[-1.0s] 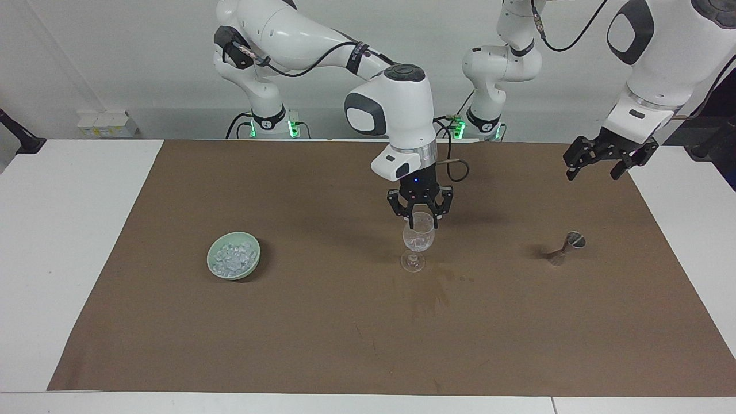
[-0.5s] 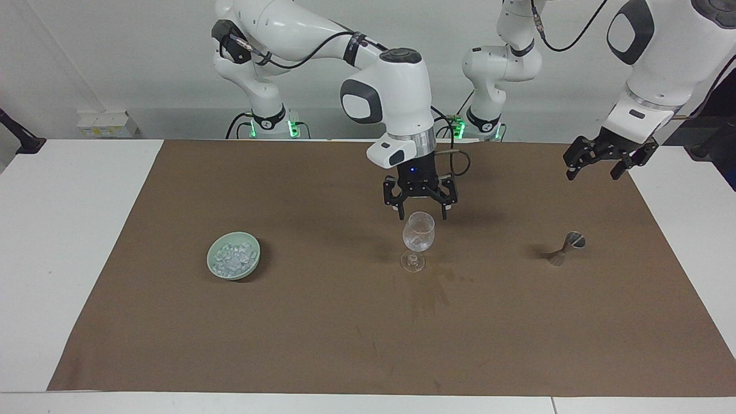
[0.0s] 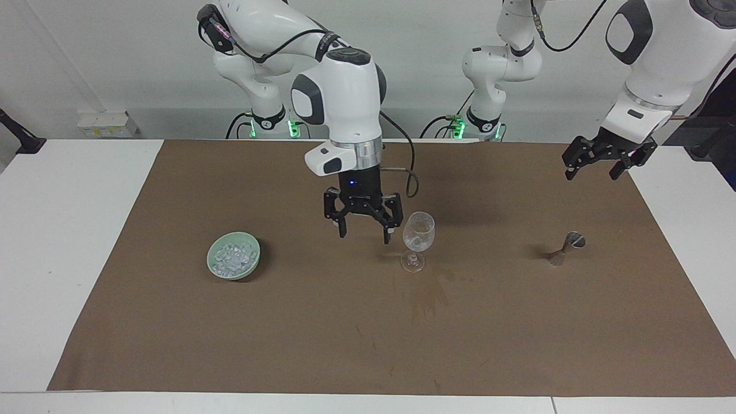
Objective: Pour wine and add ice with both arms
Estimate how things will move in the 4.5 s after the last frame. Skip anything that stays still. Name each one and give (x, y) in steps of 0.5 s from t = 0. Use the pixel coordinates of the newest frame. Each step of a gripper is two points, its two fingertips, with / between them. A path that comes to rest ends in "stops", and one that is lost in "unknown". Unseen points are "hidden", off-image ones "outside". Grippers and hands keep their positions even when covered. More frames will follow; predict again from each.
robot's right gripper: (346, 235)/(386, 241) (282, 217)/(322, 227) (223, 187)/(264, 196) (171, 152)/(214, 158) (154, 133)/(196, 139) (157, 132)/(199, 138) (163, 133)/(204, 137) stops

